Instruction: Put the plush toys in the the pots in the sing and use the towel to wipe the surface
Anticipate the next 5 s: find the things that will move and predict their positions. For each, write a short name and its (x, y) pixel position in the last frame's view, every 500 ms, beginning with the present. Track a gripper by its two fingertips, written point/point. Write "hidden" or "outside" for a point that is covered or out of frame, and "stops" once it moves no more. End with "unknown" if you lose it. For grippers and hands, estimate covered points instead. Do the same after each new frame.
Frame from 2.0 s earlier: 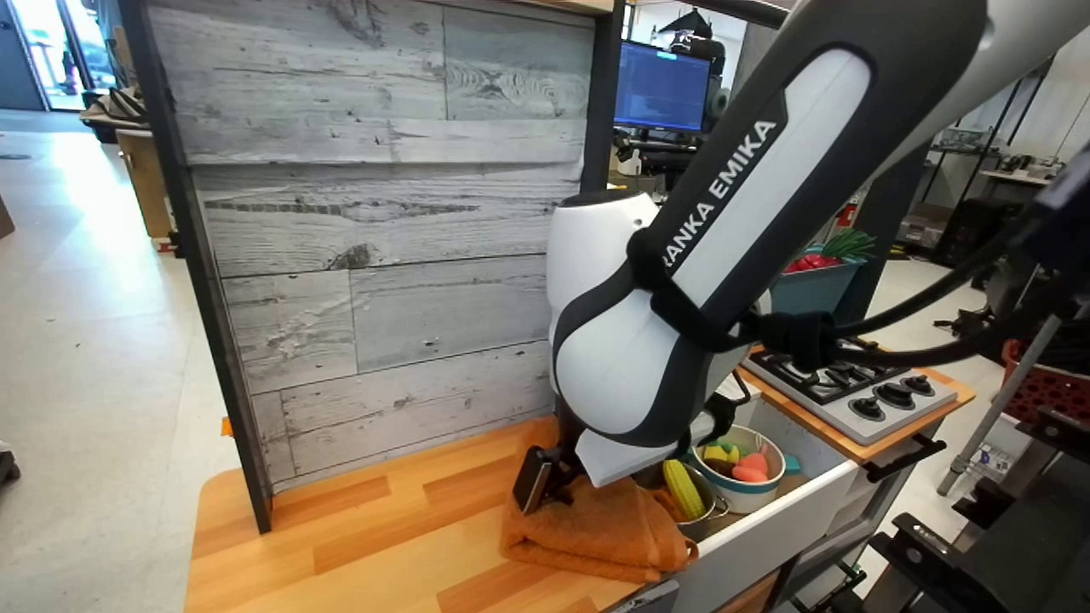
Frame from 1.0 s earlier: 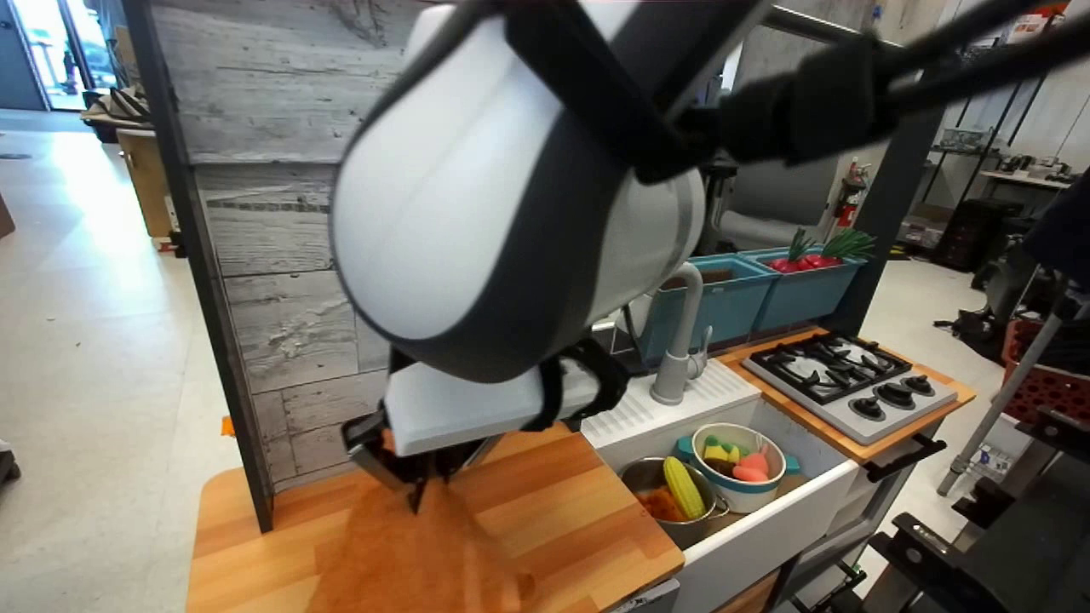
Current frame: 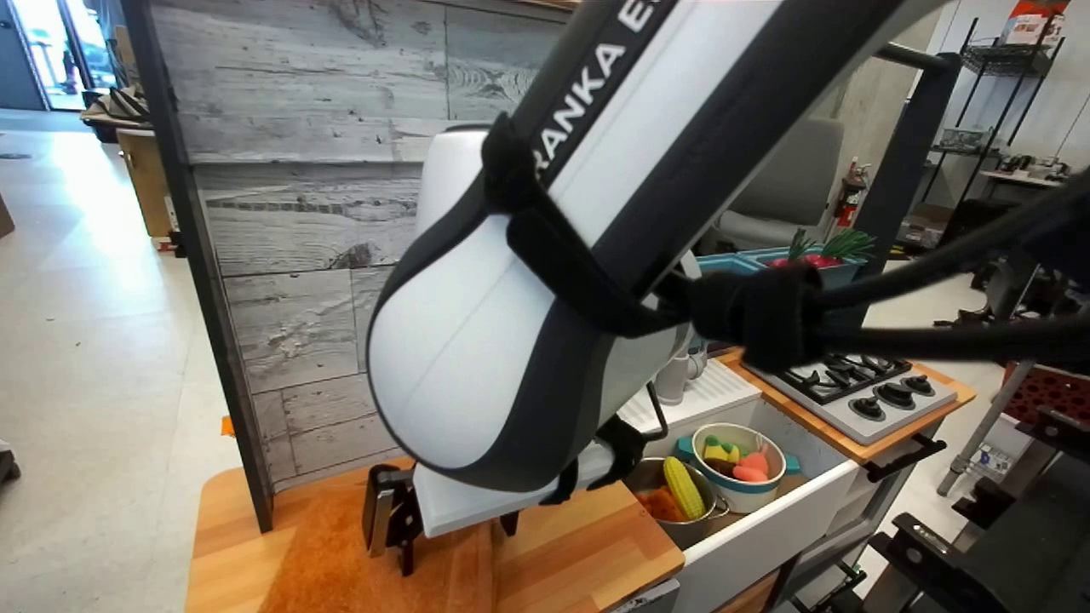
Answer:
orange towel: (385, 564) (383, 564) (363, 574) (361, 577) (470, 544) hidden hidden hidden (399, 593) hidden (443, 594)
gripper: (508, 524)/(417, 558) (504, 530)/(411, 567) (466, 532)/(366, 571) (473, 551)/(378, 595) (517, 534)/(432, 569) (653, 486)/(582, 505) (522, 492)/(437, 530) (470, 529)/(372, 584) (476, 547)/(379, 596) (452, 603)/outside (467, 587)/outside

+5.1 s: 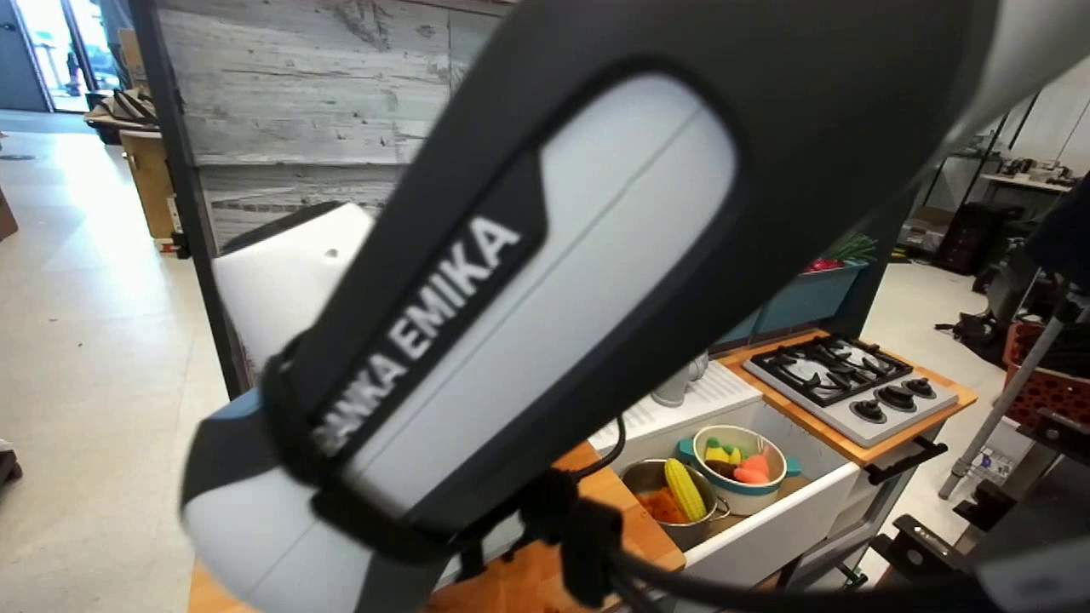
orange towel: (443, 594) (514, 553) hidden hidden (516, 581) hidden hidden (476, 557) (499, 548) hidden hidden
gripper: (505, 556)/(417, 610) (548, 516)/(469, 552) (397, 606)/outside (463, 586)/outside (596, 515)/(518, 521) (494, 572)/(401, 579) outside (560, 522)/(483, 513) (491, 579)/(396, 587) outside (574, 523)/(493, 528)

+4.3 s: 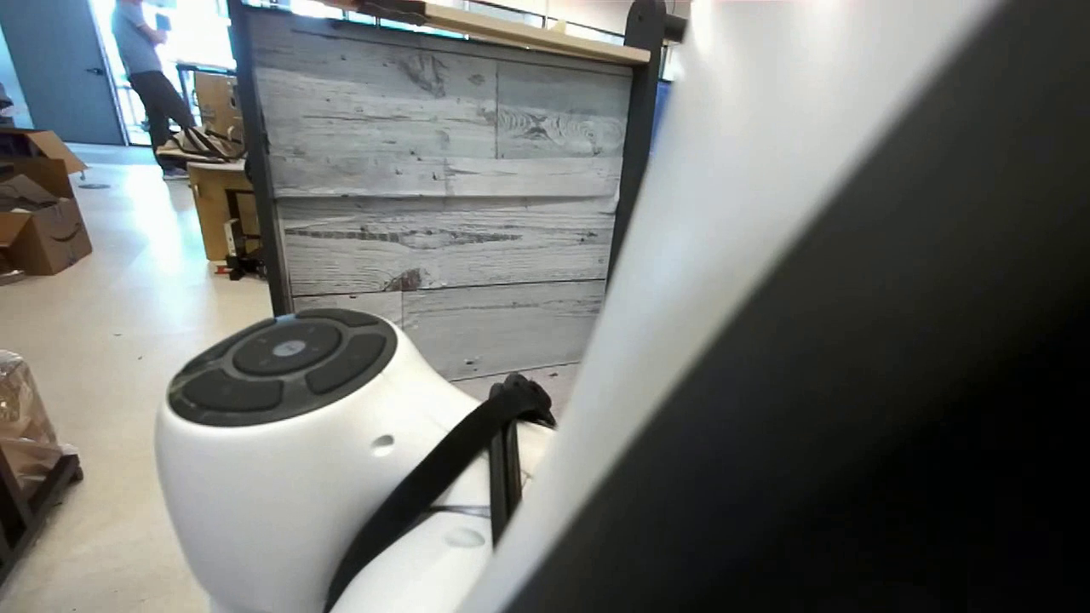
orange towel: hidden hidden (589, 511) (401, 586) (374, 602) (395, 602) (416, 601) (462, 564) (499, 557) hidden hidden
gripper: outside (510, 564)/(418, 579) (631, 499)/(556, 498) (464, 594)/(363, 604) (485, 563)/(395, 562) (581, 498)/(510, 484) (449, 562)/(356, 563) (481, 555)/(393, 555) (569, 532)/(488, 532) outside outside

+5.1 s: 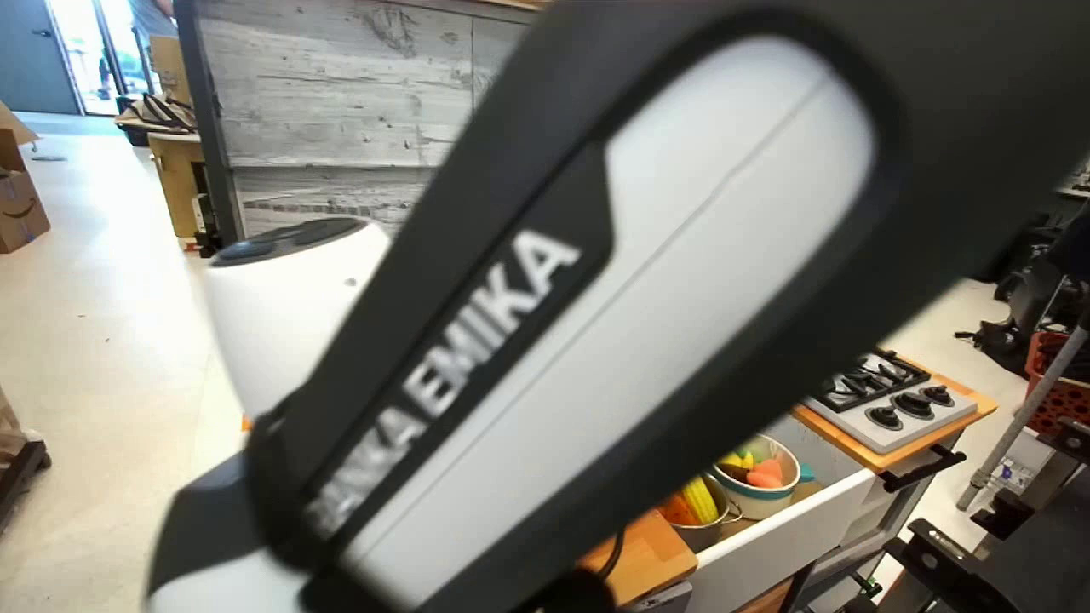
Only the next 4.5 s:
orange towel: hidden hidden (468, 588) (506, 556) (560, 526) hidden hidden hidden hidden hidden
gripper: outside (601, 517)/(523, 519) (472, 576)/(376, 593) (437, 580)/(337, 604) (599, 487)/(525, 505) (484, 533)/(396, 573) (412, 582)/outside (573, 496)/(499, 537) (485, 548)/(395, 598) (362, 602)/outside

